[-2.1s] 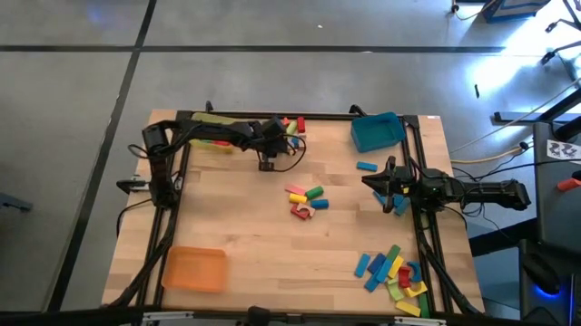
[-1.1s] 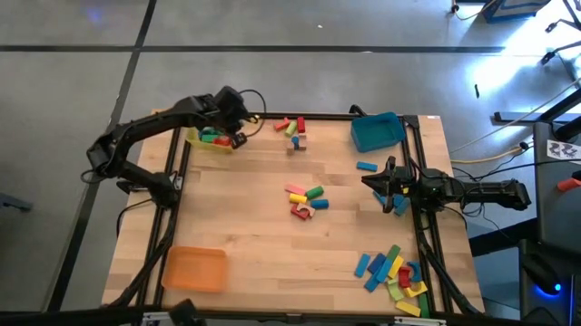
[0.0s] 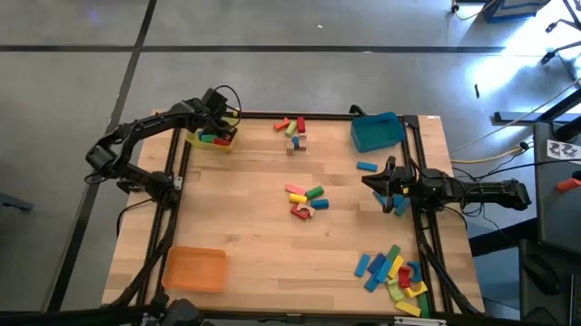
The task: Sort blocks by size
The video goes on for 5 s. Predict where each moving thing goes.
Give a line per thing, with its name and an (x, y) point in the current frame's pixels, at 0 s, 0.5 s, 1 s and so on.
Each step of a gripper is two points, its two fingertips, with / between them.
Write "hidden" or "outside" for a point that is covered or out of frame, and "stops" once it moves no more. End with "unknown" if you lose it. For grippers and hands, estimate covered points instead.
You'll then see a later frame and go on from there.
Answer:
orange-red block: (281, 124) (281, 124) (281, 124) (281, 124) (282, 124) (284, 126) (272, 121) (245, 116) (224, 121) (220, 130) (218, 131)
lime green cylinder: (291, 128) (291, 128) (291, 128) (291, 128) (292, 128) (294, 130) (293, 130) (289, 127) (283, 125) (280, 124) (279, 123)
robot's left gripper: (217, 125)/(224, 129) (246, 116)/(252, 123) (265, 121)/(270, 129) (279, 118)/(283, 126) (278, 121)/(281, 129) (280, 127)/(281, 132) (266, 121)/(269, 127) (232, 117)/(236, 123) (220, 124)/(226, 128) (219, 121)/(228, 127) (252, 122)/(259, 130)

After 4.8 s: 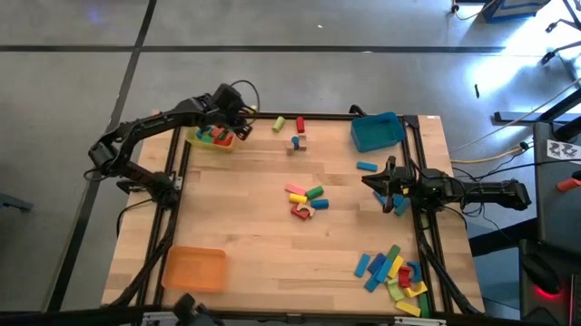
natural wood arch block: (301, 142) (301, 142) (301, 142) hidden hidden hidden hidden hidden (282, 136) hidden hidden
robot's left gripper: (237, 118)/(245, 125) (268, 128)/(274, 137) (297, 131)/(300, 142) (306, 140)/(306, 150) (302, 140)/(302, 150) (302, 144)/(302, 151) (303, 146)/(303, 147) (307, 147)/(307, 149) (274, 135)/(274, 136) (232, 128)/(233, 129) (226, 127)/(227, 128)

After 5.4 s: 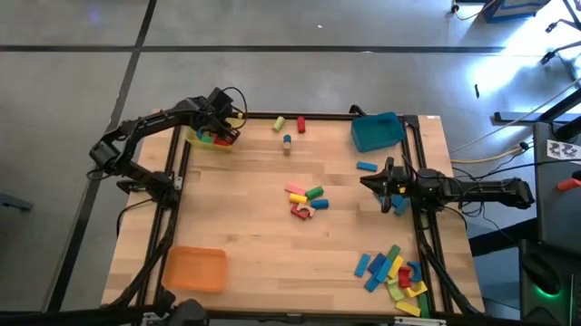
red arch block: (300, 212) (300, 212) (300, 212) (300, 212) (300, 212) (300, 212) hidden hidden hidden (272, 186) (246, 160)
natural wood arch block: (307, 209) (307, 209) (307, 209) (307, 209) (307, 209) (307, 209) hidden hidden hidden (298, 200) (298, 200)
robot's left gripper: (221, 127)/(225, 130) (229, 120)/(236, 126) (267, 144)/(269, 153) (281, 177)/(283, 186) (296, 205)/(295, 214) (306, 211)/(304, 220) (303, 211)/(301, 220) (298, 214)/(297, 218) (294, 215)/(293, 216) (262, 173)/(263, 175) (225, 129)/(226, 131)

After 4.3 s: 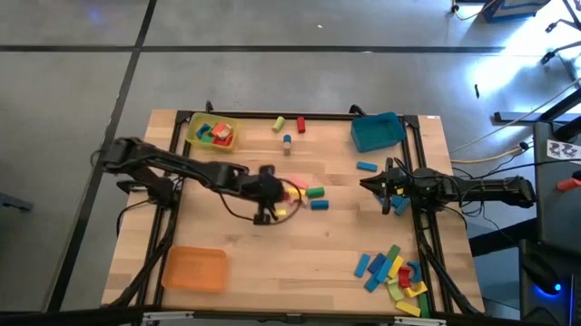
red arch block: (282, 197) (257, 170) (231, 144) (220, 134) (218, 136) (217, 138) hidden (217, 140) stops
robot's left gripper: (281, 196)/(281, 198) (240, 143)/(240, 144) (208, 126)/(209, 127) (208, 130)/(209, 131) (209, 134)/(214, 137) (229, 120)/(235, 125) (277, 156)/(279, 164) (299, 191)/(298, 201) (301, 195)/(301, 204) (296, 196)/(296, 205) (296, 196)/(296, 205)

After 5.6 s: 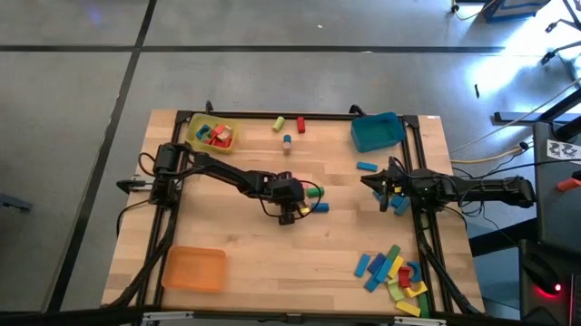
robot's left gripper: (298, 199)/(298, 205) (284, 183)/(285, 190) (244, 145)/(248, 151) (221, 135)/(227, 138) (219, 132)/(228, 138) (249, 134)/(256, 143) (283, 169)/(286, 181) (282, 176)/(283, 188) (281, 182)/(282, 194) (281, 187)/(282, 200) (281, 187)/(282, 200)
robot's right gripper: (361, 180)/(361, 178) (361, 181)/(361, 178) (361, 181)/(361, 178) (361, 180)/(362, 178) (361, 180)/(362, 178) (361, 185)/(362, 179) (358, 189)/(361, 179) (379, 193)/(385, 187) (386, 191)/(391, 186) (382, 192)/(386, 187) (380, 191)/(383, 189)

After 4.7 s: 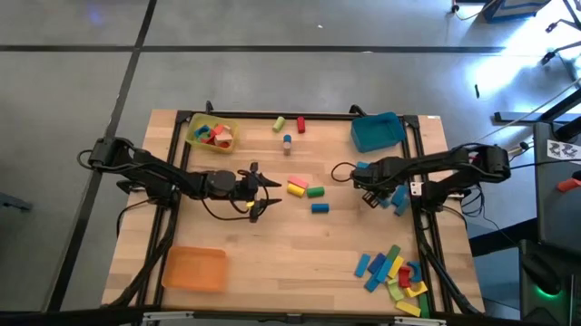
robot's left gripper: (281, 187)/(282, 200) (281, 187)/(282, 200) (281, 187)/(282, 200) (280, 187)/(281, 199) (262, 179)/(263, 191) (237, 155)/(238, 168) (234, 153)/(235, 166) (235, 155)/(236, 168) (236, 155)/(237, 168) (236, 156)/(237, 169) (238, 162)/(240, 175)
robot's right gripper: (382, 191)/(386, 186) (381, 191)/(382, 189) (371, 177)/(372, 175) (316, 157)/(318, 155) (280, 147)/(281, 145) (240, 135)/(242, 132) (221, 124)/(222, 121) (225, 118)/(227, 116) (223, 123)/(227, 117) (229, 121)/(234, 111) (277, 126)/(282, 114)

